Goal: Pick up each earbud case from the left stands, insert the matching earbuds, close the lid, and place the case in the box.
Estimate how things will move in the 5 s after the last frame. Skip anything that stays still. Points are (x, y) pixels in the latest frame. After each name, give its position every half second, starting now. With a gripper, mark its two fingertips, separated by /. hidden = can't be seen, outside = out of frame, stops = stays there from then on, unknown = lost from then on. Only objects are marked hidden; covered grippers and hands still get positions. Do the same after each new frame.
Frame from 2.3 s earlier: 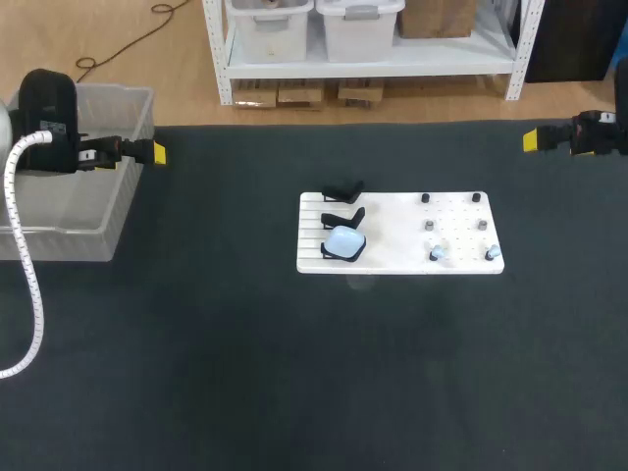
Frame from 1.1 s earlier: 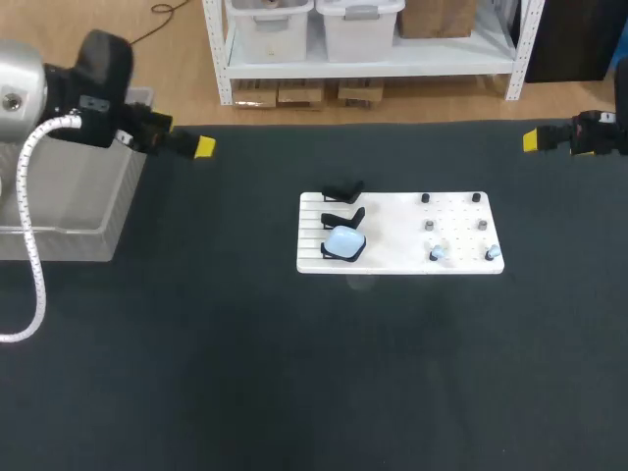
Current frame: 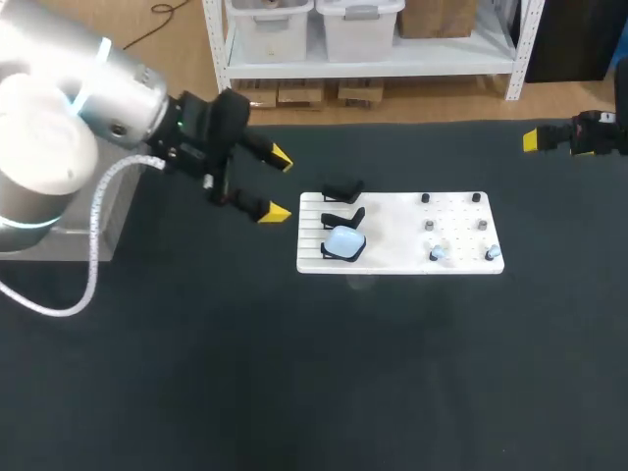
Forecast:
light blue earbud case: (344, 241) (344, 241) (344, 241) (345, 241) (345, 240) (346, 241) (346, 241) (345, 241) (344, 235) (349, 219) (357, 202)
robot's left gripper: (288, 168)/(285, 214) (305, 189)/(300, 233) (314, 207)/(310, 251) (327, 213)/(326, 250) (332, 219)/(331, 247) (336, 221)/(335, 250) (339, 225)/(339, 253) (338, 229)/(339, 255) (337, 239)/(337, 249) (335, 228)/(335, 238) (351, 210)/(351, 221)

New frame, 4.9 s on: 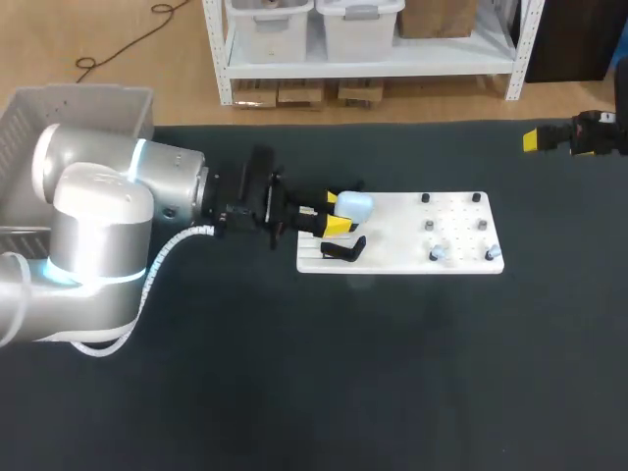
light blue earbud case: (353, 207) (368, 187) (371, 184) (375, 186) (379, 194) stops
robot's left gripper: (349, 211)/(349, 222) (365, 191)/(366, 202) (367, 189)/(367, 201) (371, 187)/(372, 199) (376, 200)/(376, 211) (377, 204)/(377, 215) stops
robot's right gripper: (527, 146)/(571, 149) (527, 146)/(571, 149) (527, 146)/(571, 149) (514, 145)/(557, 147) (486, 184)/(527, 177) (448, 207)/(490, 197) (406, 223)/(451, 209) (388, 219)/(434, 206) (384, 216)/(429, 205) (384, 212)/(430, 201) (385, 207)/(432, 196)

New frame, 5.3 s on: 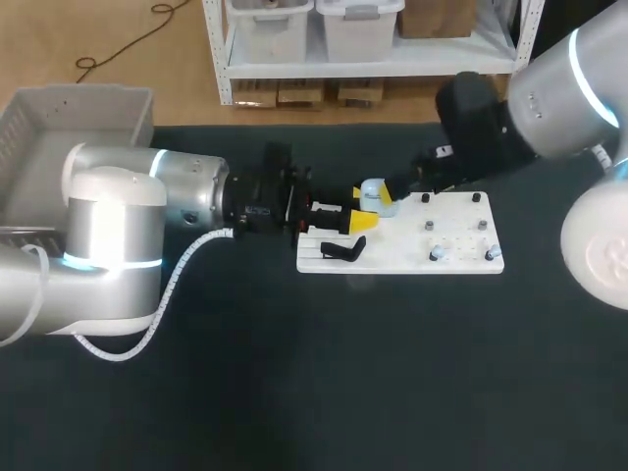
robot's right gripper: (386, 200)/(433, 190) (392, 176)/(441, 164) (469, 199)/(522, 178) (493, 236)/(545, 210) (491, 247)/(519, 234) (484, 259)/(509, 246) (488, 260)/(511, 247) (490, 260)/(510, 249) (489, 261)/(509, 250) (490, 261)/(507, 250) (494, 259)/(503, 254)

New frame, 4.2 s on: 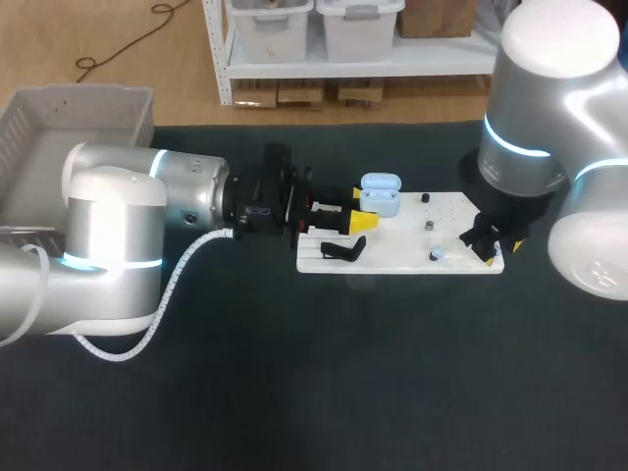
light blue earbud: (494, 252) (496, 253) (499, 250) (495, 233) (456, 200) (430, 190) (417, 182) (403, 181) (393, 184) (389, 184) (387, 183)
robot's right gripper: (489, 260)/(508, 249) (491, 261)/(506, 252) (495, 257)/(504, 252) (494, 241)/(505, 237) (451, 206)/(464, 204) (423, 199)/(436, 197) (414, 183)/(428, 184) (395, 190)/(408, 194) (393, 191)/(405, 194) (386, 189)/(398, 191) (385, 189)/(397, 191)

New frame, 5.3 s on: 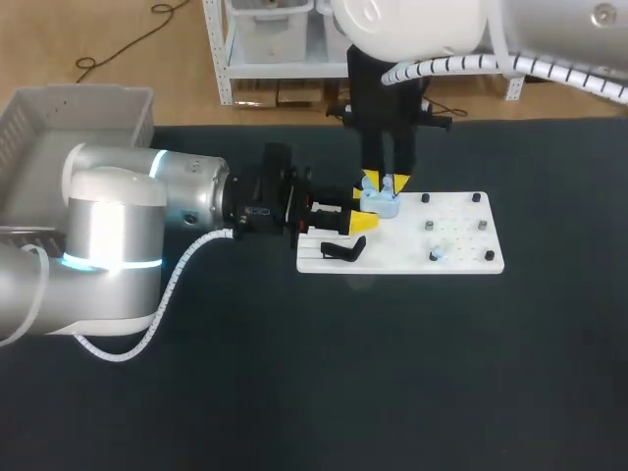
light blue earbud case: (380, 195) (380, 195) (380, 195) (380, 195) (380, 195) (380, 195) (380, 195) (380, 195) (380, 195) (376, 197) (361, 207)
light blue earbud: (387, 184) (386, 183) (386, 186) (389, 187) (388, 192) (388, 194) (389, 194) (389, 194) (389, 194) (385, 196) (371, 206)
robot's left gripper: (378, 206)/(377, 217) (378, 206)/(377, 217) (378, 206)/(377, 217) (378, 206)/(377, 217) (378, 206)/(377, 217) (378, 206)/(377, 217) (378, 206)/(377, 217) (378, 206)/(377, 217) (378, 206)/(377, 217) (378, 207)/(377, 218) (359, 218)/(358, 230)
robot's right gripper: (386, 191)/(397, 193) (383, 188)/(395, 190) (384, 193)/(396, 195) (388, 195)/(399, 197) (379, 193)/(404, 198) (391, 174)/(413, 179) (432, 187)/(463, 194) (447, 215)/(477, 223) (447, 230)/(474, 237) stops

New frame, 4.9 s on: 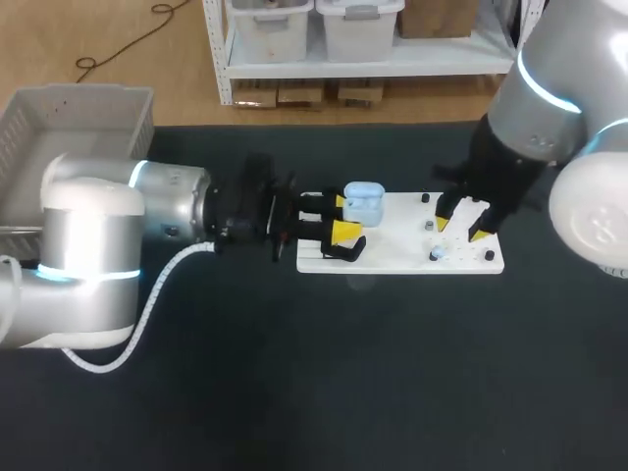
light blue earbud case: (363, 204) (355, 221) stops
light blue earbud: (373, 202) (365, 220) stops
light blue earbud: (438, 252) (438, 252) (438, 252) (438, 252) (438, 252) (438, 252) (439, 254) (443, 248) (445, 236) (447, 222) (448, 208)
robot's left gripper: (362, 213)/(361, 226) (354, 230)/(353, 243) stops
robot's right gripper: (444, 230)/(470, 238) (440, 233)/(466, 241) (438, 244)/(463, 249) (431, 248)/(455, 253) (434, 251)/(450, 255) (434, 253)/(450, 257) (436, 255)/(446, 258) (437, 251)/(447, 254) (450, 235)/(460, 239) (460, 217)/(472, 221) (447, 207)/(460, 209)

